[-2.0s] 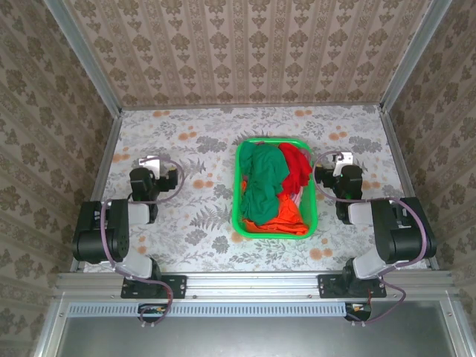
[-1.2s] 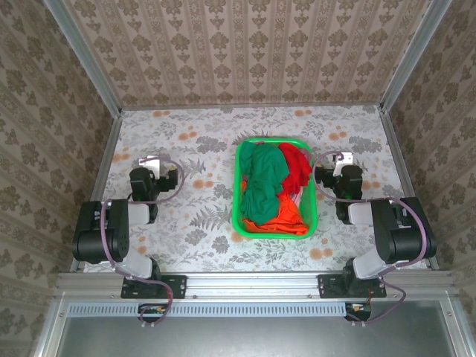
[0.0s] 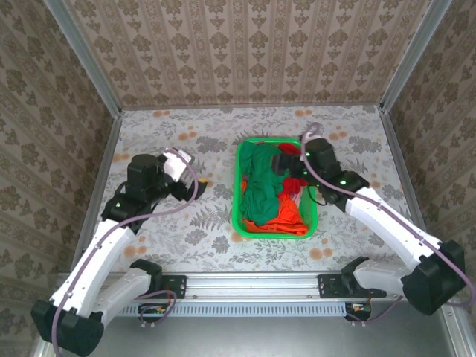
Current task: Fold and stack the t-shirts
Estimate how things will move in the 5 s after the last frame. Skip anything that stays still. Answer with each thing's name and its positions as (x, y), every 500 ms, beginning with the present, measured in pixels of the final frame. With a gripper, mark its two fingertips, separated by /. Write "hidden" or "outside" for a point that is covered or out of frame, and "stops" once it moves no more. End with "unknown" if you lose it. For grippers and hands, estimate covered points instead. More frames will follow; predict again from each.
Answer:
green plastic basket: (274, 188) (274, 188) (288, 180) (301, 171) (327, 158) (360, 141) (371, 129) (374, 126) stops
green t-shirt: (263, 182) (263, 182) (276, 174) (289, 167) (315, 153) (349, 133) (361, 121) stops
red t-shirt: (291, 167) (291, 167) (301, 158) (311, 150) (336, 138) (370, 123) (381, 114) stops
orange t-shirt: (277, 213) (277, 213) (291, 205) (305, 196) (330, 182) (362, 161) (374, 148) (376, 143) stops
robot's left gripper: (180, 161)/(204, 178) (187, 181)/(206, 203) (188, 185)/(207, 207) (198, 184)/(215, 208) (225, 180)/(239, 204) (239, 170)/(252, 195) (239, 170)/(252, 195) (237, 169)/(251, 194) (244, 169)/(258, 194) (250, 169)/(263, 193) (251, 168)/(265, 192)
robot's right gripper: (277, 159)/(303, 160) (230, 176)/(250, 173) (233, 179)/(240, 179) (244, 176)/(248, 175) (288, 154)/(291, 153) (322, 132)/(325, 131) (335, 120)/(337, 119) (337, 118)/(340, 117) (337, 104)/(356, 105) (362, 103)/(369, 105) (361, 95)/(361, 95)

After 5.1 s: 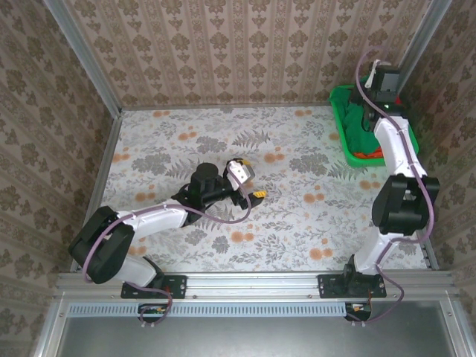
green t-shirt: (362, 117) (339, 108) (315, 114) (292, 143) (269, 172) (264, 176) (256, 176) (245, 176) stops
red t-shirt: (382, 112) (375, 112) (370, 112) stops
robot's left gripper: (251, 167)/(265, 191) (251, 162)/(265, 186) (218, 155)/(237, 171) (198, 162)/(220, 172) (217, 172)/(241, 172) (239, 197)/(261, 199) (211, 191)/(232, 186) (246, 188)/(260, 208) (258, 202)/(262, 216) (262, 191)/(262, 191) (251, 173)/(251, 173)
robot's right gripper: (361, 88)/(362, 88) (361, 65)/(361, 65) (309, 57)/(309, 57) (311, 118)/(332, 125) (303, 145)/(323, 151) (302, 149)/(323, 154) (301, 152)/(321, 158) (304, 160)/(324, 167) (305, 161)/(324, 168) (302, 164)/(322, 171) (261, 199)/(281, 189)

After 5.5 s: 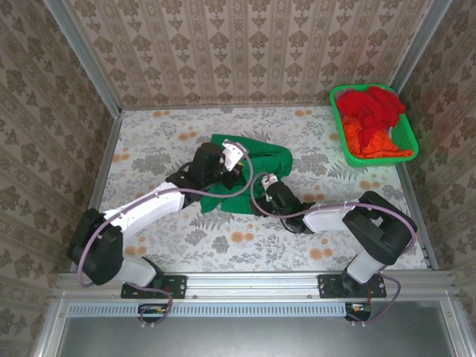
green t-shirt: (244, 173) (253, 168) (262, 162) (262, 148) (256, 112) (256, 138) (257, 167) (257, 167) (257, 167) (249, 172) (244, 174)
robot's left gripper: (240, 164)/(240, 164) (228, 143)/(228, 143) (229, 136)/(229, 136) (226, 116)/(226, 116) (220, 73)/(220, 73) (211, 146)/(224, 160) (185, 180)/(207, 177) (192, 194)/(202, 186) (196, 199)/(201, 195) (188, 200)/(188, 200) (175, 209)/(175, 209)
robot's right gripper: (254, 200)/(268, 194) (291, 135)/(292, 135) (297, 124)/(297, 124) (305, 103)/(305, 103) (300, 48)/(301, 48) (294, 157)/(306, 151) (293, 170)/(315, 171) (294, 169)/(316, 172) (296, 168)/(317, 172) (297, 170)/(317, 176) (293, 179)/(306, 182)

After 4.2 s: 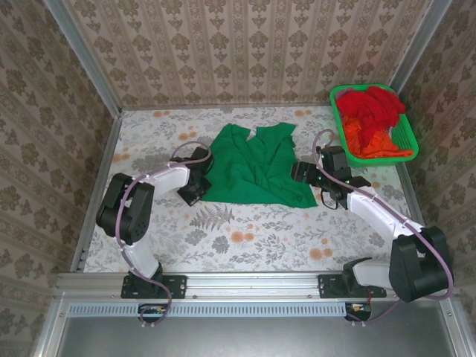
green t-shirt: (257, 168) (245, 174) (244, 174) (243, 175) (243, 175) (243, 175) (243, 175) (246, 176) (252, 177) stops
robot's left gripper: (197, 197)/(197, 197) (176, 208)/(176, 207) (175, 210)/(175, 210) stops
robot's right gripper: (296, 169)/(317, 174) (296, 178)/(314, 183) (292, 175)/(301, 177) (300, 164)/(300, 164) (289, 170)/(300, 171) (288, 175)/(296, 176) (294, 174)/(294, 174) (300, 181)/(300, 181) (331, 213)/(331, 213) (319, 197)/(335, 206) (309, 177)/(320, 182)

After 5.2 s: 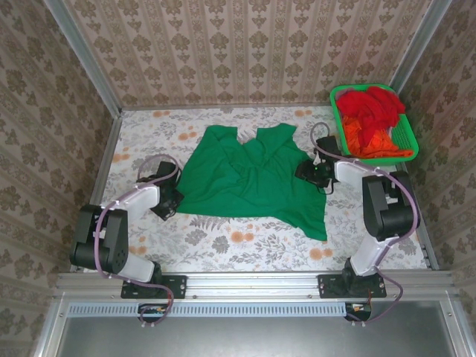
green t-shirt: (254, 178) (249, 172) (249, 172) (249, 172) (249, 173) (250, 170) (255, 144) (249, 133) (244, 127) (242, 119) (239, 129)
robot's left gripper: (171, 208)/(171, 208) (165, 200)/(165, 200) (164, 202)/(164, 201) (164, 202)/(164, 202) (164, 202)/(164, 202) (165, 199)/(165, 199) (145, 137)/(146, 137) (107, 92)/(107, 92) (110, 79)/(110, 79) (87, 78)/(87, 78) (82, 76)/(82, 76)
robot's right gripper: (299, 175)/(310, 180) (295, 161)/(306, 166) (307, 179)/(317, 185) (306, 193)/(316, 197) (307, 199)/(316, 202) (312, 192)/(312, 192) (329, 119)/(329, 119) (365, 72)/(365, 72) (348, 51)/(348, 51) (382, 59)/(383, 59) (383, 48)/(383, 48)

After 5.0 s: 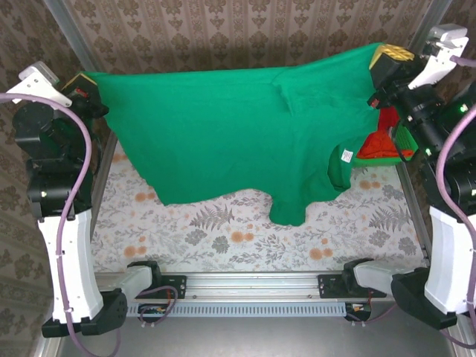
green t-shirt: (239, 129) (236, 124) (226, 48) (229, 93) (232, 139) (234, 175) (234, 175) (235, 170) stops
robot's left gripper: (82, 76)/(82, 76) (108, 65)/(109, 65) (83, 18)/(84, 17) (140, 175)/(140, 175) (148, 213)/(148, 213) (135, 205)/(155, 186) (163, 170)/(182, 156) (162, 163)/(180, 149) (154, 166)/(175, 151) (146, 223)/(155, 210) (151, 228)/(157, 220)
robot's right gripper: (383, 48)/(383, 48) (341, 27)/(341, 27) outside (321, 163)/(321, 163) (314, 211)/(314, 211) (304, 185)/(322, 193) (285, 151)/(298, 156) (281, 137)/(295, 144) (286, 138)/(304, 145) (279, 167)/(297, 171) (276, 169)/(295, 172)

